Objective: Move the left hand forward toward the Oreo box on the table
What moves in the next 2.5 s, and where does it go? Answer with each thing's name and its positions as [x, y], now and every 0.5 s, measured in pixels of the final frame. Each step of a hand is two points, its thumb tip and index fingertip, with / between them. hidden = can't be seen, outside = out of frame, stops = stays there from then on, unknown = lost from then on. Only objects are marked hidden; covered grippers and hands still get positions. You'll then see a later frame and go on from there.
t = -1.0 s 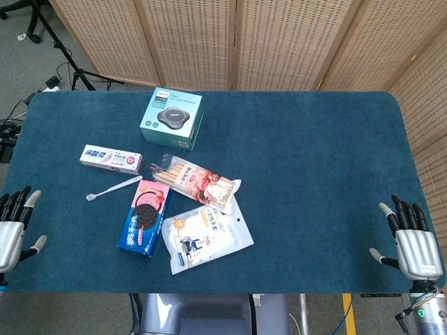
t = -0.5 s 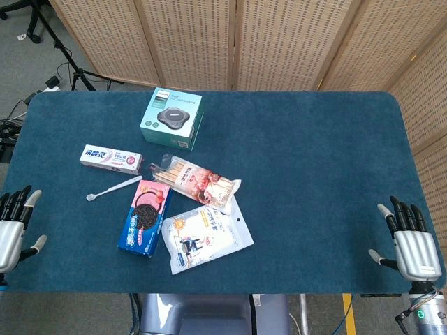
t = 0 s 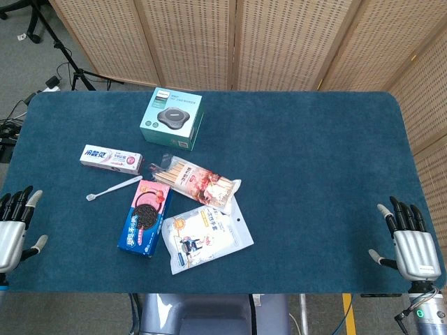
left hand: [45, 237]/[40, 191] [46, 237]/[42, 192] [53, 231]/[54, 193] [66, 217]/[76, 191] [71, 203]/[82, 181] [79, 203]/[90, 185]

